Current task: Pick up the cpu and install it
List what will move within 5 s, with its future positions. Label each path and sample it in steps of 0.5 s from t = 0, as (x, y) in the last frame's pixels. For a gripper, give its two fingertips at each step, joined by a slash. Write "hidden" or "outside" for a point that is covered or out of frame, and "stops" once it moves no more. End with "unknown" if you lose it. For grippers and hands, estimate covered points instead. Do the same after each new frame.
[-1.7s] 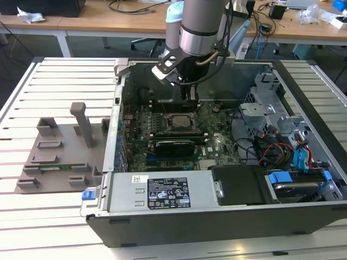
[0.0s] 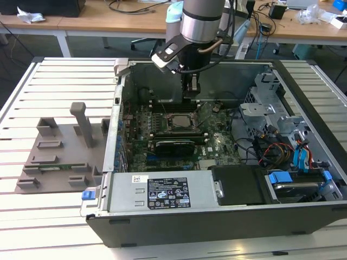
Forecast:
gripper: (185, 104)/(185, 104) (185, 101)/(185, 101) (186, 98)/(186, 98) (186, 94)/(186, 94) (187, 91)/(186, 91) (187, 89)/(187, 89) (187, 88)/(187, 88) (187, 88)/(187, 88) (190, 89)/(190, 88) (196, 89)/(196, 88) (205, 89)/(205, 89)

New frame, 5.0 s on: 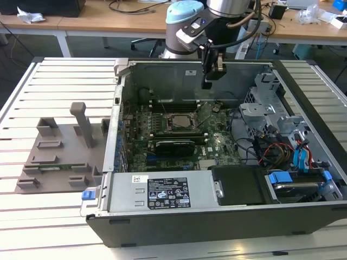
metal CPU socket retention plate: (203, 114) (203, 114) (203, 114) (203, 114) (203, 114) (203, 114) (202, 114) (200, 113) (199, 113) (197, 113) (196, 113)
gripper: (205, 89)/(205, 89) (211, 89)/(211, 89) (216, 90)/(215, 90) (217, 94)/(217, 94) (218, 96)/(218, 96) (218, 100)/(218, 100) (217, 103)/(217, 103) (216, 106)/(216, 106) (215, 109)/(215, 109) (208, 112)/(208, 112) (204, 112)/(204, 112)

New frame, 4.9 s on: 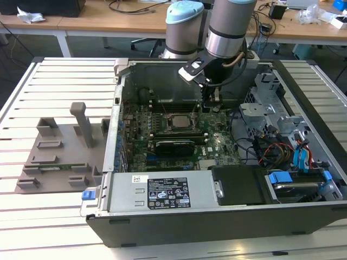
metal CPU socket retention plate: (196, 113) (195, 112) (190, 114) (183, 120) stops
gripper: (205, 112)/(205, 112) (202, 112)/(202, 112) (199, 114)/(199, 114) (195, 114)/(195, 114) (192, 116)/(192, 116) (189, 118)/(189, 118) (186, 121)/(186, 121) (179, 122)/(179, 121) (174, 122)/(174, 122) (173, 123)/(173, 123) (177, 122)/(177, 122)

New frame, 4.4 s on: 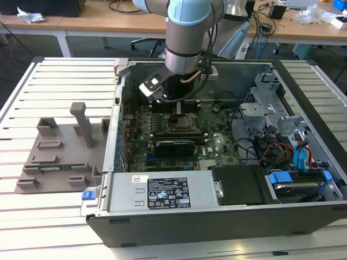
gripper: (173, 123)/(173, 123) (176, 122)/(176, 122) (180, 120)/(180, 120) (181, 116)/(180, 116) (181, 114)/(181, 114) (181, 113)/(181, 113) (181, 110)/(181, 110) (181, 108)/(181, 107) (182, 106)/(182, 106) stops

